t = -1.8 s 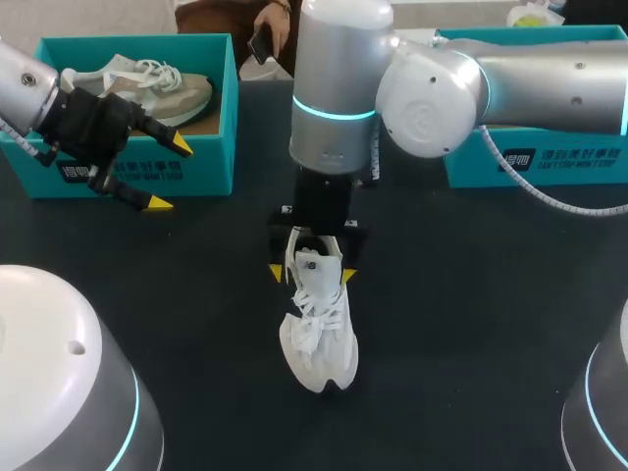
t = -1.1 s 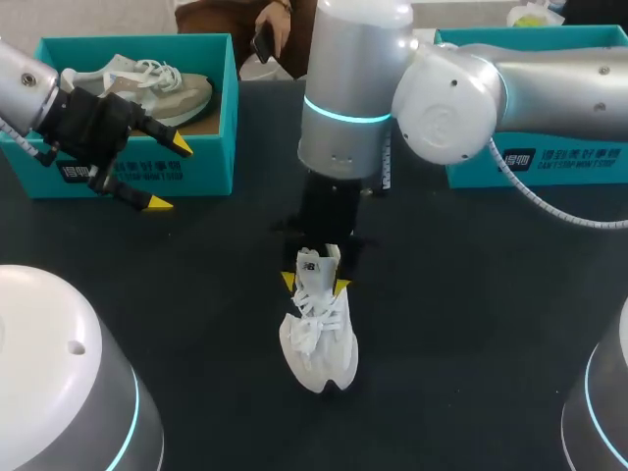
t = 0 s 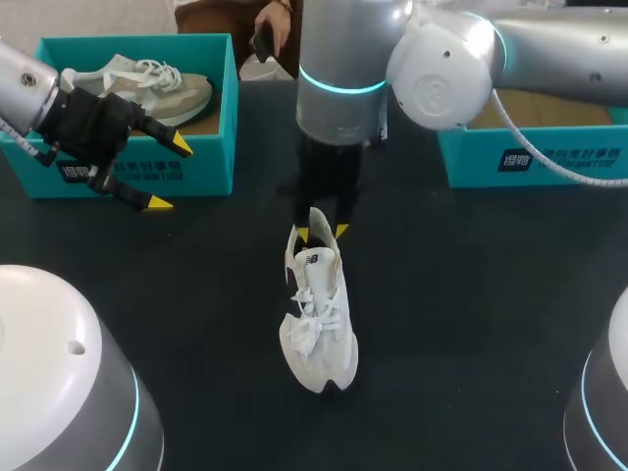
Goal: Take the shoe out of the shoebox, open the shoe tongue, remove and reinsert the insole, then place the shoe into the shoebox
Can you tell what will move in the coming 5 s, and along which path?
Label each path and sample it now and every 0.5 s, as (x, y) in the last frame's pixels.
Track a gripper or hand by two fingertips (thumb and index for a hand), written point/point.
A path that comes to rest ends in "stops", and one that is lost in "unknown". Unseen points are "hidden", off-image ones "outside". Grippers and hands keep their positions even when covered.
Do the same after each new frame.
white sneaker: (318, 308) (318, 308) (318, 308) (318, 308) (318, 308) (318, 308) (333, 269) (349, 229) (366, 185) (369, 186) (421, 162)
hand on the left: outside (203, 26)/(195, 31) (211, 22)/(208, 28) (222, 17)/(225, 25) (226, 17)/(228, 25) (232, 17)/(234, 27) stops
robot's right gripper: (307, 243)/(330, 241) (294, 238)/(339, 212) (303, 247)/(344, 213) (311, 243)/(334, 200) (309, 238)/(324, 195) (316, 240)/(321, 220) (320, 232)/(321, 226) (324, 191)/(325, 187) (344, 109)/(345, 104) (350, 105)/(351, 100) (387, 90)/(388, 85)

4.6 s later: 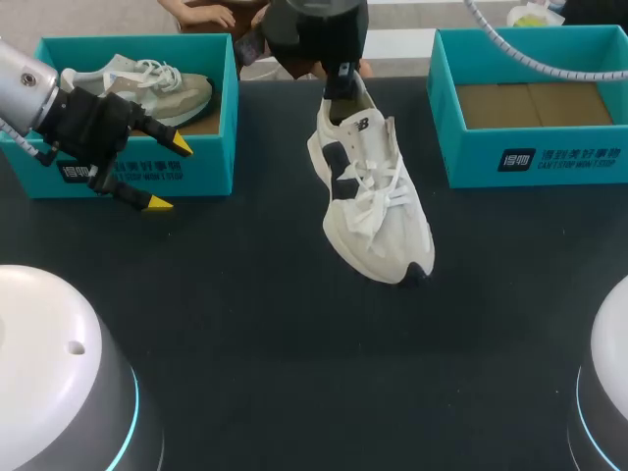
white sneaker: (370, 186) (434, 156) (521, 120) (544, 111) (567, 102) (603, 90) (625, 83) (623, 112) (611, 106) (596, 80) (583, 70)
black phone: (250, 45) (250, 44) (250, 44) (250, 44) (249, 43) (249, 43) (249, 43) (249, 43) (247, 30) (260, 21) (267, 31)
hand on the left: (232, 17)/(234, 27) (232, 17)/(234, 27) (232, 17)/(234, 27) outside outside outside outside outside outside (257, 18)/(264, 36) (264, 23)/(266, 48)
robot's right gripper: (350, 105)/(351, 100) (405, 84)/(405, 79) (493, 58)/(493, 54) (520, 47)/(520, 43) (521, 48)/(521, 44) (592, 39)/(592, 35) outside outside outside outside outside

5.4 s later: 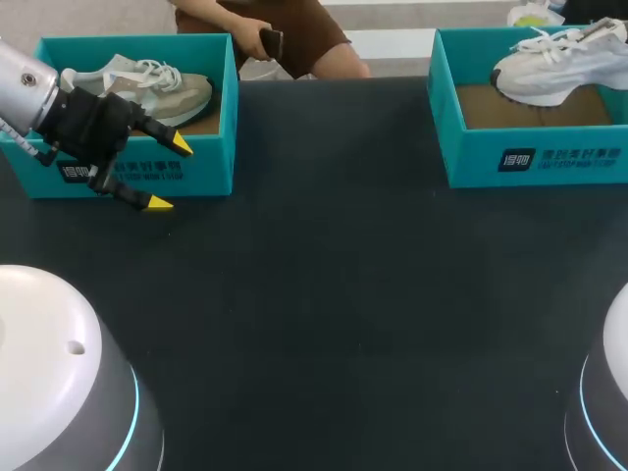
white sneaker: (574, 65) (567, 65) (559, 84) (560, 87) (558, 92) (555, 102) (554, 111) (554, 119) (554, 124) stops
hand on the left: (271, 27)/(269, 59) (272, 29)/(269, 60) (272, 30)/(268, 61) (273, 31)/(269, 62) (273, 31)/(269, 62) (276, 38)/(279, 62) (277, 43)/(285, 63) stops

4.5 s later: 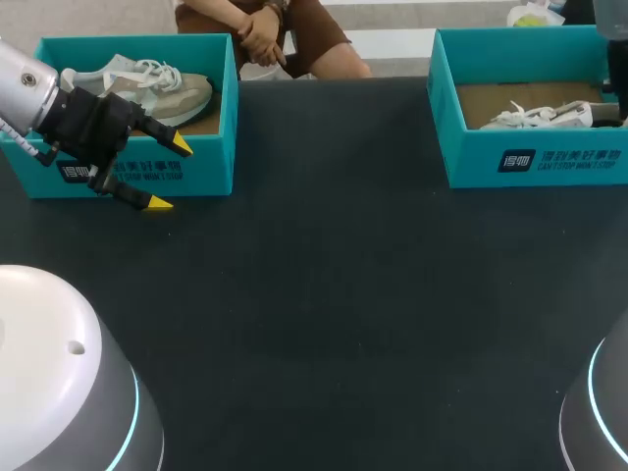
robot's left gripper: (188, 161)/(171, 209) (188, 161)/(171, 209) (188, 161)/(171, 209) (188, 161)/(171, 209) (188, 161)/(171, 209) (188, 161)/(171, 209) (164, 140)/(137, 187) (166, 139)/(136, 184) (123, 102)/(84, 131) (98, 89)/(56, 94) (97, 66)/(53, 69)
robot's right gripper: outside outside (626, 127)/outside (620, 95)/outside (593, 104)/outside (580, 112)/outside stops

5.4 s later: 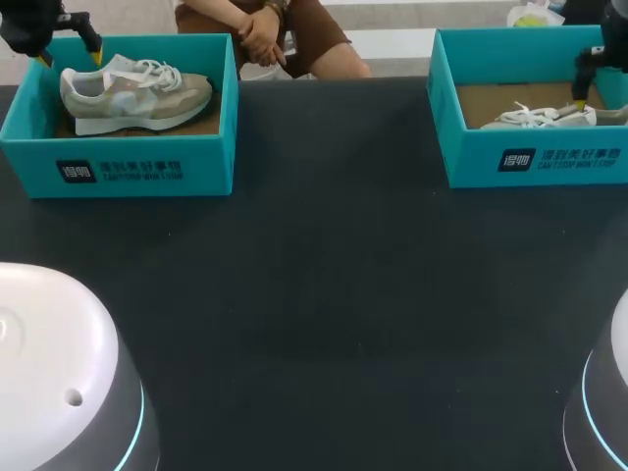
beige sneaker: (135, 98) (135, 98) (135, 98) (135, 98) (135, 98) (135, 98) (135, 96) (131, 79) (115, 48) (105, 36) (96, 24)
robot's left gripper: (98, 65)/(53, 68) (102, 54)/(57, 56) (86, 59)/(48, 62) (70, 71)/(45, 70) (75, 83)/(52, 82) (78, 93)/(53, 92) (78, 101)/(59, 101) (68, 95)/(62, 94) (43, 44)/(37, 43) (16, 10)/(10, 8) (15, 10)/(9, 9)

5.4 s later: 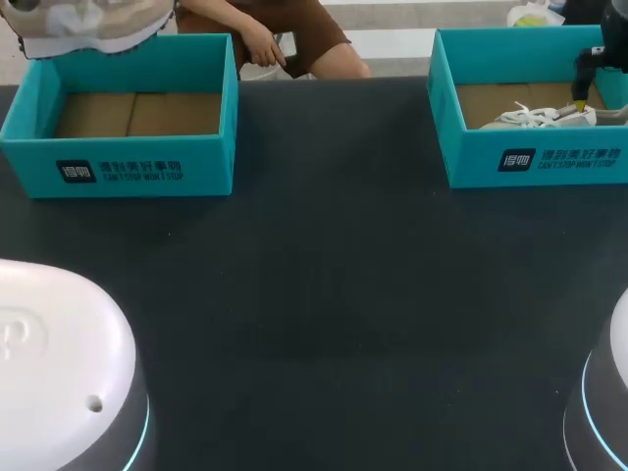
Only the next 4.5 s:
beige sneaker: (88, 15) (111, 37) (136, 65) (162, 99) (168, 108) (214, 135) (276, 185) (323, 208) (328, 207) (347, 253)
black phone: (283, 45) (283, 45) (284, 43) (288, 40) (286, 35) (285, 30) (285, 31) hidden hidden hidden
hand on the left: (277, 44)/(286, 65) (277, 44)/(286, 65) (277, 43)/(286, 63) (278, 39)/(287, 56) (275, 33)/(287, 49) (274, 29)/(286, 46) (274, 30)/(284, 52) outside outside outside
hand on the right: outside outside outside (215, 13)/(217, 27) (220, 12)/(222, 29) (222, 10)/(222, 27) (231, 17)/(233, 33) outside outside outside
robot's left gripper: (9, 14)/(2, 13) (21, 33)/(13, 31) (60, 67)/(52, 64) (74, 92)/(66, 90) (73, 94)/(64, 91) (113, 127)/(104, 125) (172, 172)/(164, 170) (217, 199)/(208, 197) (224, 198)/(215, 196) (246, 251)/(238, 249)

